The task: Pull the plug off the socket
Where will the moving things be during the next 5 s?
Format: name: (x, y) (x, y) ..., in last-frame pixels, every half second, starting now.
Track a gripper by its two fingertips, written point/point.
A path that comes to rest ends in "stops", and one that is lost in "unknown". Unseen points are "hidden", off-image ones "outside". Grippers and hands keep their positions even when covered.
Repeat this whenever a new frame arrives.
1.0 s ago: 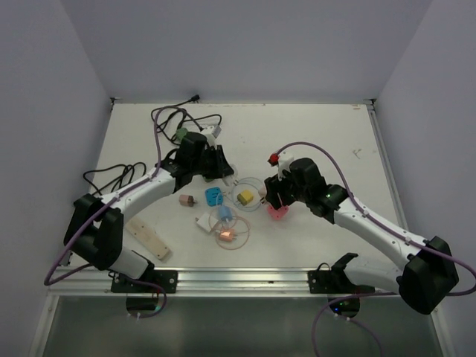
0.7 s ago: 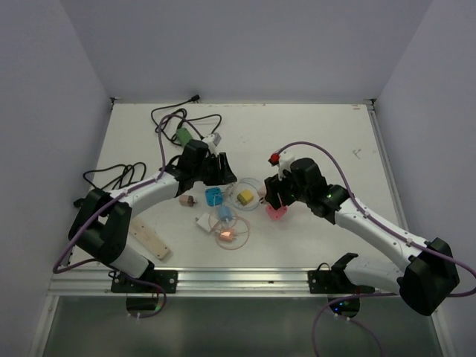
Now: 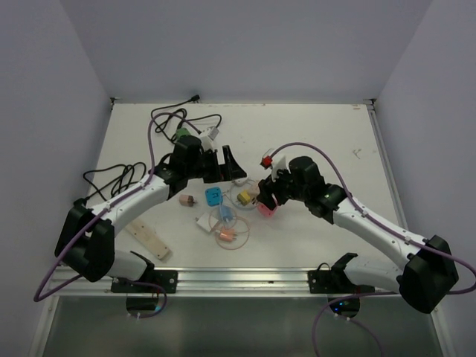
beige cube socket: (257, 191) (247, 193) (243, 195) (242, 193) (239, 177) (233, 179) (234, 185) (233, 185) (219, 171) (204, 157) (185, 157)
pink plug adapter: (267, 208) (258, 203) (254, 203) (253, 200) (248, 184) (245, 186) (249, 192) (248, 192) (248, 198) (243, 199) (236, 200)
robot's left gripper: (227, 177)/(246, 175) (240, 181)/(258, 180) (245, 189)/(258, 188) (245, 187)/(256, 188) (233, 172)/(244, 179) (230, 172)/(238, 185) (234, 178)/(238, 195) (234, 178)/(238, 194) (219, 165)/(222, 181) (199, 152)/(211, 162) (176, 156)/(192, 159)
robot's right gripper: (258, 197)/(269, 185) (250, 194)/(259, 180) (247, 196)/(256, 182) (246, 196)/(257, 180) (251, 191)/(266, 172) (252, 190)/(261, 173) (252, 197)/(253, 182) (253, 194)/(253, 191) (254, 201)/(254, 197) (248, 202)/(249, 200) (240, 198)/(249, 193)

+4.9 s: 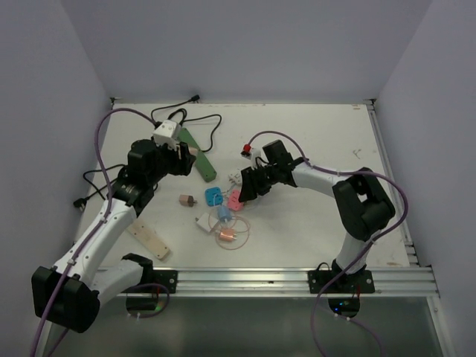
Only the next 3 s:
beige cube socket: (188, 155) (171, 166) stops
robot's left gripper: (179, 152)/(194, 157) (165, 164)/(180, 163) (164, 166)/(178, 165) (152, 153)/(174, 149) (81, 149)/(115, 138) (75, 186)/(106, 169) (87, 194)/(116, 177)
robot's right gripper: (240, 200)/(246, 196) (257, 174)/(276, 165) (285, 180)/(309, 171) (307, 176)/(337, 172) (345, 168)/(379, 171) (350, 178)/(383, 183) (350, 176)/(383, 181)

